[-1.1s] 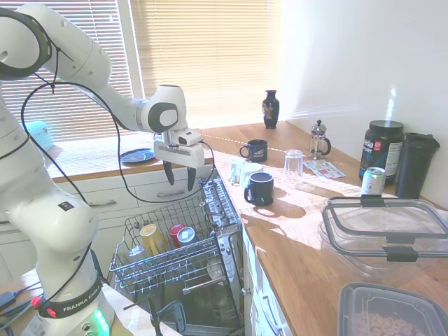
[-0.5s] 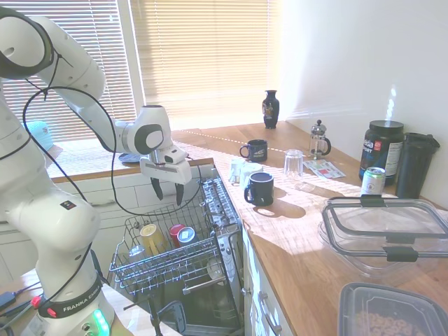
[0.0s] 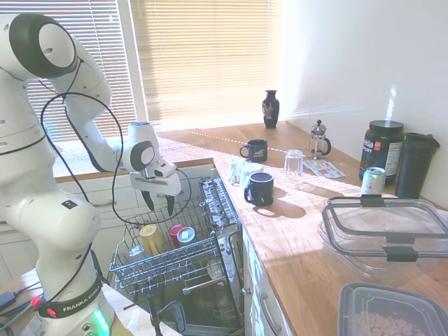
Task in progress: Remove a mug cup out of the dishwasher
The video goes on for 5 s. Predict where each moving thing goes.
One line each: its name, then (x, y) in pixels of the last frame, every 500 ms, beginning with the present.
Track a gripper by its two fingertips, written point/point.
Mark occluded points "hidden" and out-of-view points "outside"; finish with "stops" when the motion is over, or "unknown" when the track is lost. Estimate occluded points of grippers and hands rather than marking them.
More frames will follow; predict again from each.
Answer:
light blue-gray mug: (188, 242) (188, 242) (188, 242) (188, 242) (188, 242) (188, 242) (188, 242) (188, 242) (189, 242) (188, 238) (184, 226)
gripper: (171, 214)/(154, 210) (171, 238)/(153, 236) (177, 238)/(159, 238) (190, 238)/(174, 237) (193, 244)/(177, 243) (195, 244)/(179, 243) (196, 249)/(179, 248) (193, 250)/(179, 249) (189, 253)/(181, 252) (185, 252)/(184, 252) (180, 240)/(179, 240)

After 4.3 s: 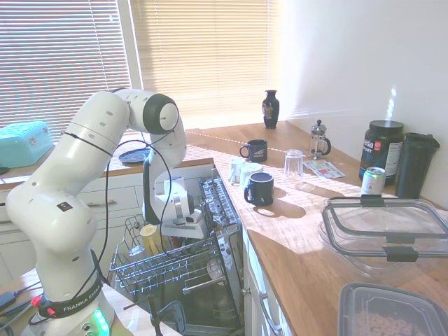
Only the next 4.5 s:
light blue-gray mug: (190, 242) (186, 231) (182, 219) (177, 203) (175, 179) (185, 158) (204, 146) (215, 149) (223, 153) (230, 155)
gripper: (188, 252)/(185, 252) (182, 247)/(181, 247) (178, 234)/(177, 234) (172, 213)/(171, 213) (171, 190)/(170, 190) (180, 166)/(180, 166) (203, 154)/(202, 154) (214, 161)/(213, 161) (219, 166)/(218, 166) (229, 166)/(228, 166)

